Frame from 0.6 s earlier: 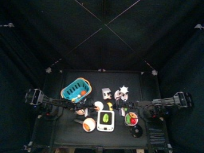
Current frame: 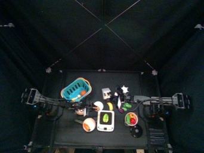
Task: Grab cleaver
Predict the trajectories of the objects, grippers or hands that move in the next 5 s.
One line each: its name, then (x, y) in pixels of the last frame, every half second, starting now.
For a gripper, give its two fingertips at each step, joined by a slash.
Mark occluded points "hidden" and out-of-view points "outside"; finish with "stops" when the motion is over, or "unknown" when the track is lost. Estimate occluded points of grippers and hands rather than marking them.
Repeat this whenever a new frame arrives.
robot's left gripper: (97, 105)/(97, 111) (92, 98)/(93, 103) (91, 98)/(92, 103) stops
robot's right gripper: (109, 100)/(109, 100) (104, 98)/(104, 97) (104, 95)/(104, 95) (102, 98)/(105, 95) (102, 98)/(106, 94) (102, 98)/(106, 94) (102, 97)/(106, 94) (103, 96)/(106, 94) (103, 96)/(106, 94) (101, 97)/(106, 92) (101, 96)/(105, 92)

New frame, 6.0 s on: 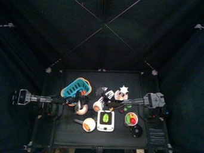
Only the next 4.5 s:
toy knife block: (104, 93) (98, 94) (96, 97) (96, 96) (97, 96) stops
toy cleaver: hidden hidden (100, 97) (100, 96) (100, 95) (100, 95) (101, 95) (101, 95) (103, 95) (104, 95)
robot's left gripper: (91, 98)/(91, 103) (91, 98)/(91, 103) (91, 98)/(91, 103) (91, 99)/(92, 104) (92, 100)/(93, 105) (92, 100)/(94, 105) (96, 99)/(98, 103) (96, 98)/(97, 100) stops
robot's right gripper: (102, 95)/(104, 93) (99, 96)/(101, 94) (99, 98)/(101, 96) (101, 96)/(102, 94) (101, 96)/(103, 93) (102, 96)/(103, 94) (102, 97)/(103, 94) (102, 97)/(103, 94) (104, 96)/(105, 94) (106, 96)/(108, 94)

